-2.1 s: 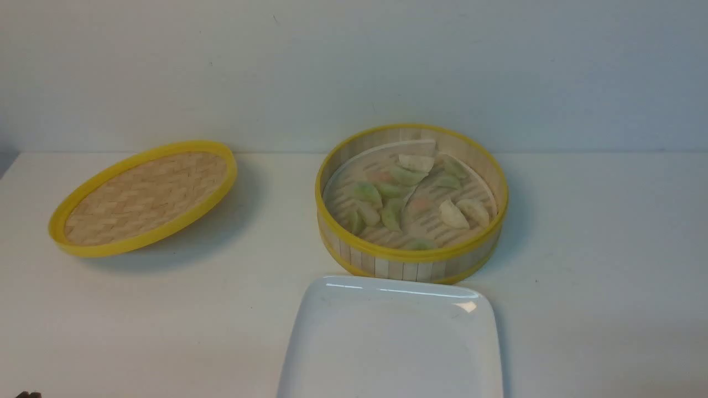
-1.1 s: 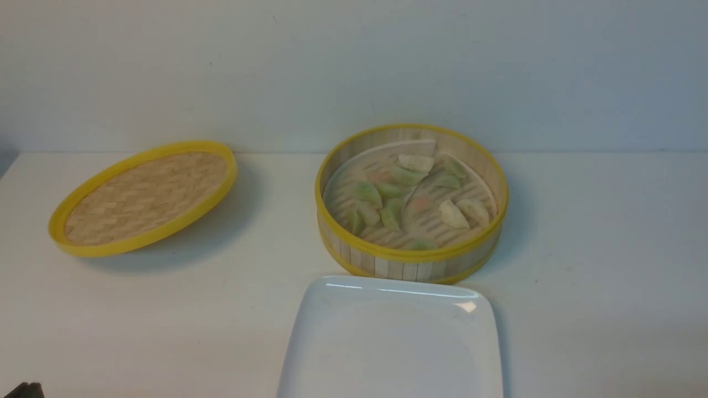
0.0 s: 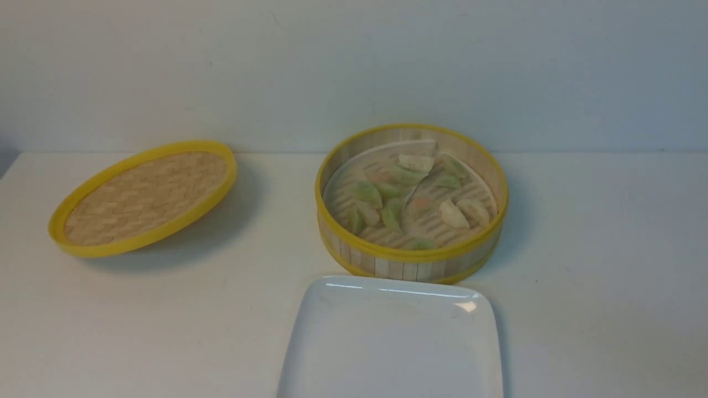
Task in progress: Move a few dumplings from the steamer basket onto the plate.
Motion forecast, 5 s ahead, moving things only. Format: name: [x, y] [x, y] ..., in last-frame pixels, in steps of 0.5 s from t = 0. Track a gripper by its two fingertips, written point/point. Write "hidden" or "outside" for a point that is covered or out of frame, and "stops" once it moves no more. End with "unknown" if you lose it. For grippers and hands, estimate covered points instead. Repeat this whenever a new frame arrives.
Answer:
green dumpling: [367, 195] [367, 195] [367, 195] [367, 195] [369, 196] [373, 170] [378, 125] [375, 324] [369, 379] stops
robot's left gripper: outside [240, 184]/[240, 184] [348, 181]/[349, 182] [355, 173]/[372, 197] [361, 189]/[367, 197] [370, 174]/[370, 174] [366, 116]/[366, 116] [358, 316]/[358, 316] [388, 316]/[397, 324] [363, 202]/[364, 202] [222, 256]/[222, 256]
robot's right gripper: outside outside outside outside outside outside outside outside outside [667, 250]/[667, 250] [477, 193]/[481, 191]

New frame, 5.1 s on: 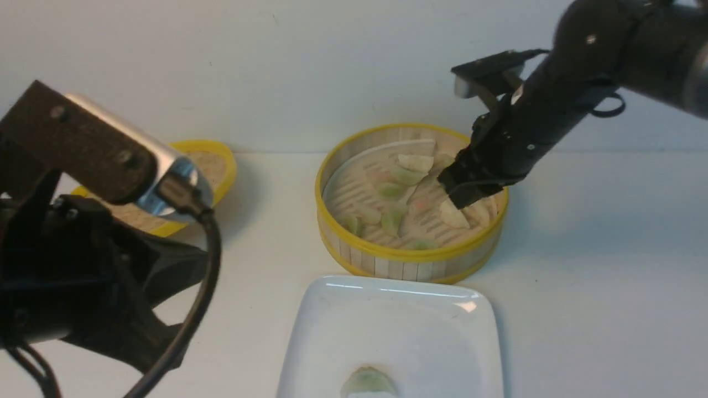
white dumpling: [452, 214] [452, 214] [454, 200] [451, 179] [407, 328] [394, 359] stops
robot's left gripper: [203, 265]/[203, 265] [102, 253]/[102, 253] [86, 256]/[86, 256] [82, 257]/[82, 257] [81, 257]/[81, 257] [87, 259]/[87, 259] [112, 222]/[112, 222] [190, 202]/[190, 202] [219, 183]/[219, 183] [89, 164]/[89, 164] [65, 163]/[65, 163]
robot's right gripper: [459, 200]/[466, 197] [447, 219]/[470, 208] [446, 223]/[457, 217] [441, 175]/[456, 170] [398, 334]/[412, 327] [398, 298]/[429, 281] outside outside outside stops

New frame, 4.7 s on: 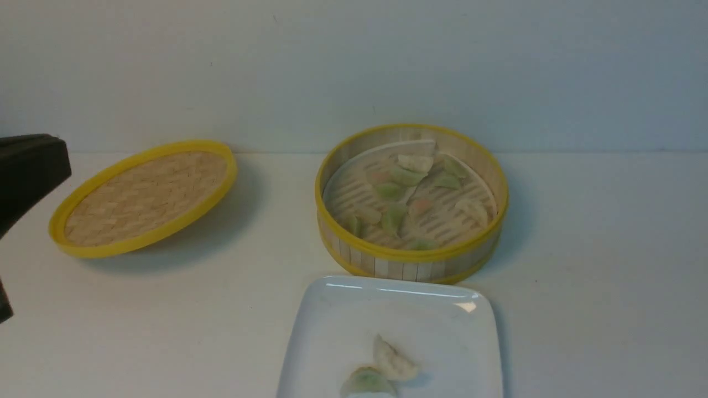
robot's left gripper: [63, 159]/[63, 159] [61, 201]/[61, 201] [23, 362]/[23, 362] outside outside stops

